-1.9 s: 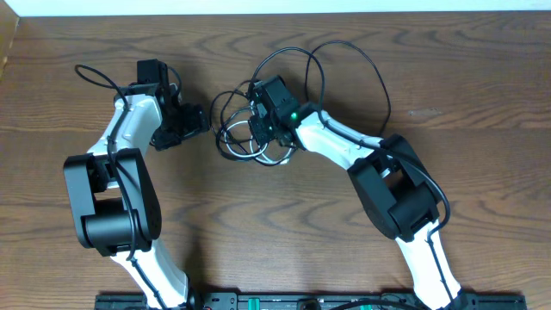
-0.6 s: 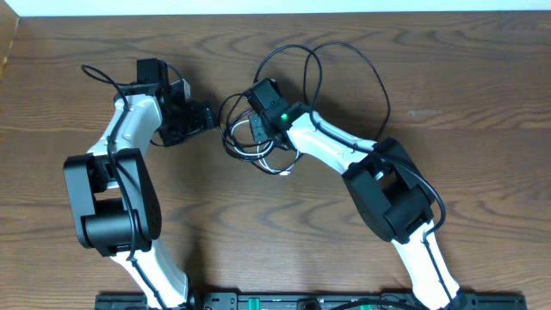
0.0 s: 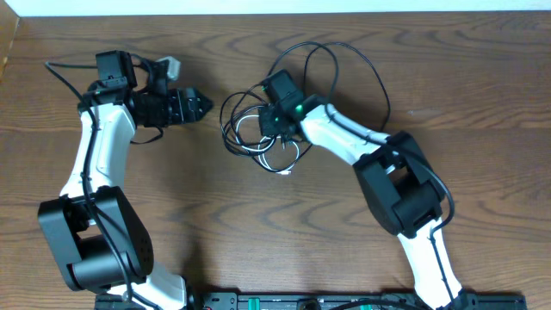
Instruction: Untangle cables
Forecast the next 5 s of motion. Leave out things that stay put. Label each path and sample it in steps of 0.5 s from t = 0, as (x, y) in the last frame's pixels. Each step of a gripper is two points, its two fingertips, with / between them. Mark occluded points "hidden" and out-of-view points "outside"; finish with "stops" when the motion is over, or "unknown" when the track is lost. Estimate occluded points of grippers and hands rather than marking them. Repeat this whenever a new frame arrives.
white cable: (265, 145) (266, 146) (264, 146) (267, 147) (266, 125) (250, 90) (301, 59) (305, 96) (300, 122) stops
robot's left gripper: (190, 108)/(215, 106) (215, 112)/(238, 115) (203, 121)/(231, 116) stops
robot's right gripper: (269, 121)/(269, 121) (261, 121)/(261, 121) (250, 123)/(250, 123) (250, 113)/(250, 113) (245, 96)/(245, 96) (251, 58)/(251, 58) (278, 26)/(278, 26) (328, 18)/(328, 18) (386, 39)/(397, 42) (338, 77)/(369, 82) (302, 122)/(331, 124)

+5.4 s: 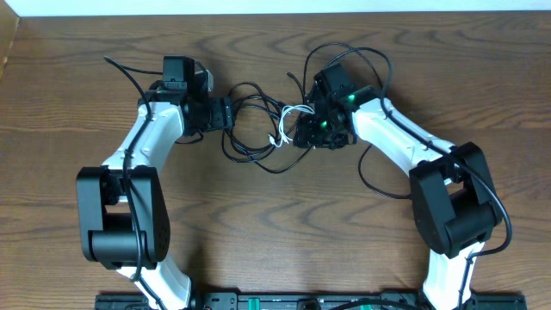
white cable: (299, 122) (294, 123) (300, 111) (321, 77) (393, 68) (500, 74) (526, 108) (523, 121) stops
robot's right gripper: (295, 142)/(315, 143) (308, 130)/(318, 131) (302, 132)/(302, 132) (309, 70)/(309, 70) (427, 18)/(427, 18) (547, 26)/(547, 26) outside outside (534, 95)/outside (455, 113)/(470, 127) (405, 119)/(410, 123)

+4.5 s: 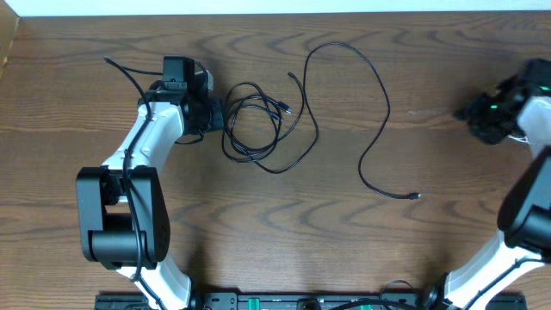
robot's left gripper: (216, 121)/(224, 119) (212, 121)/(228, 118) (209, 122)/(232, 117) (209, 122)/(232, 117) (209, 122)/(232, 117) (212, 122)/(229, 118) (197, 126)/(204, 123) (175, 133)/(189, 123) (162, 138)/(179, 124) stops
robot's right gripper: (455, 113)/(470, 127) (405, 119)/(410, 123) (371, 102)/(384, 109) (311, 117)/(320, 119) (291, 135)/(306, 140) (270, 118)/(283, 120) (235, 134)/(248, 130) (214, 136)/(226, 128) (212, 126)/(223, 119) (221, 125)/(224, 123) (228, 116)/(241, 112)

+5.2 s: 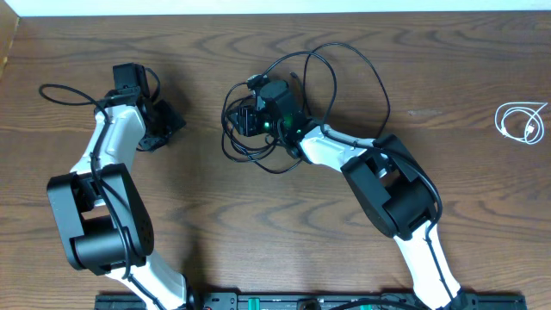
long black cable: (315, 123) (315, 123) (315, 123) (314, 123) (311, 125) (308, 126) (304, 125) (296, 126) stops
shorter black cable: (257, 121) (257, 121) (257, 121) (254, 120) (246, 118) (238, 115) (233, 109) (236, 139) (237, 146) stops
robot's left gripper: (162, 138)/(179, 124) (162, 138)/(179, 124) (162, 138)/(179, 124) (162, 137)/(179, 123) (184, 124)/(205, 109) (210, 112)/(222, 106) (203, 118)/(206, 116) (185, 127)/(188, 125) (179, 131)/(194, 121) (199, 122)/(218, 114) (204, 121)/(224, 117)
robot's right gripper: (227, 115)/(241, 113) (213, 129)/(225, 127) (212, 138)/(221, 137) (224, 134)/(224, 134) (232, 97)/(232, 97) (233, 73)/(233, 73) (242, 50)/(242, 50) (319, 32)/(319, 32) (352, 46)/(352, 46) (327, 64)/(332, 63) (313, 75)/(318, 73)

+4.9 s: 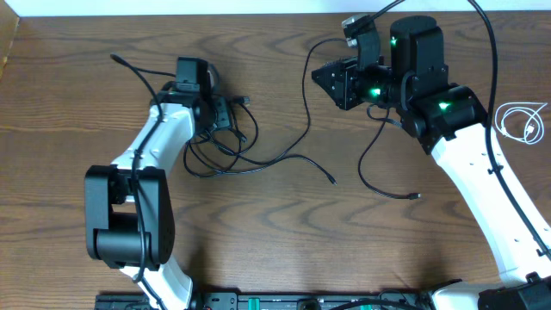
long black cable: (295, 127) (297, 125) (299, 121) (293, 108) (288, 128) (291, 140) (294, 152) stops
shorter black cable: (238, 146) (238, 140) (239, 130) (228, 93) (220, 111) (224, 136) (228, 161) (227, 162) (226, 163) (228, 164) (237, 164)
robot's left gripper: (207, 121)/(226, 117) (208, 125)/(217, 123) (212, 91)/(213, 90) outside (155, 2)/(156, 1) (164, 70)/(165, 69) (167, 96)/(168, 95) (168, 99)/(169, 98) (172, 99)/(173, 98) (177, 102)/(178, 101) (187, 123)/(188, 122)
robot's right gripper: (313, 75)/(317, 73) (300, 83)/(333, 72) (300, 82)/(334, 72) (300, 82)/(335, 72) (300, 82)/(335, 72) (303, 83)/(338, 73) (296, 92)/(317, 82) (260, 110)/(276, 110) (232, 134)/(244, 143) (226, 148)/(229, 150) (236, 139)/(236, 139)

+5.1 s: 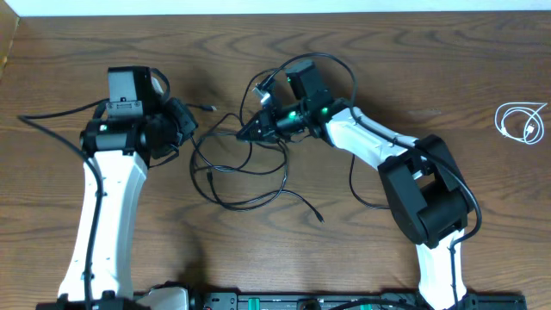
long black cable: (294, 152) (298, 149) (304, 142) (309, 135) (311, 134) (310, 137) (314, 137) (316, 138) (313, 139) (311, 143) (312, 145)
shorter black cable: (238, 164) (249, 155) (254, 140) (263, 127) (268, 122) (268, 123) (275, 112) (277, 107) (268, 110) (263, 114) (265, 115)
robot's left gripper: (189, 125)/(190, 124) (217, 146)/(218, 145) (210, 153)/(235, 137) (197, 152)/(225, 137) (198, 140)/(224, 124) (204, 134)/(228, 118) (180, 144)/(209, 128) (230, 125)/(252, 119) (209, 130)/(238, 121) (205, 128)/(228, 118) (214, 120)/(225, 118)
robot's right gripper: (238, 137)/(238, 137) (232, 119)/(232, 119) (227, 94)/(227, 94) (245, 77)/(245, 77) (257, 74)/(257, 74) (260, 83)/(260, 83) (281, 47)/(281, 47) (258, 63)/(258, 63) (245, 60)/(245, 60) (233, 71)/(233, 71) (246, 63)/(246, 63)

